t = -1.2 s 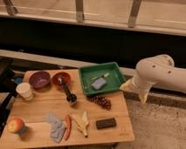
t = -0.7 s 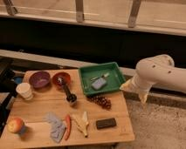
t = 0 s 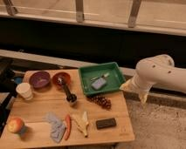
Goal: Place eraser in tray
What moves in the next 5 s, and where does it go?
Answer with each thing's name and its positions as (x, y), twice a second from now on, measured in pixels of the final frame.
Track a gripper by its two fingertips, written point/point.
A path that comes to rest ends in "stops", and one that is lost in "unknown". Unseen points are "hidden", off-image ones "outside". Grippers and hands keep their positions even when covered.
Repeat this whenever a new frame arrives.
robot's right gripper: (124, 88)/(145, 101) (124, 88)/(145, 101) (124, 88)/(145, 101) (119, 87)/(140, 98) (112, 97)/(133, 106) (110, 100)/(131, 108) (107, 103)/(127, 111) (103, 111)/(122, 120) (101, 115)/(120, 124) (101, 119)/(119, 128) (106, 120)/(114, 124)

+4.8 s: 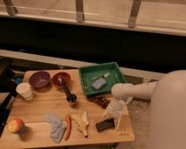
black rectangular eraser: (106, 125) (103, 124) (104, 114) (106, 99) (106, 97) (107, 86) (108, 69) (110, 70) (110, 76) (113, 81) (113, 81)
robot's right gripper: (104, 120)/(116, 127) (108, 120)/(110, 121) (110, 109)/(111, 109) (113, 95)/(114, 96) (113, 95)/(114, 95) (114, 80)/(115, 81) (114, 66)/(116, 67) (113, 64)/(121, 73) (110, 67)/(122, 80) (109, 68)/(121, 81) (110, 65)/(122, 78)

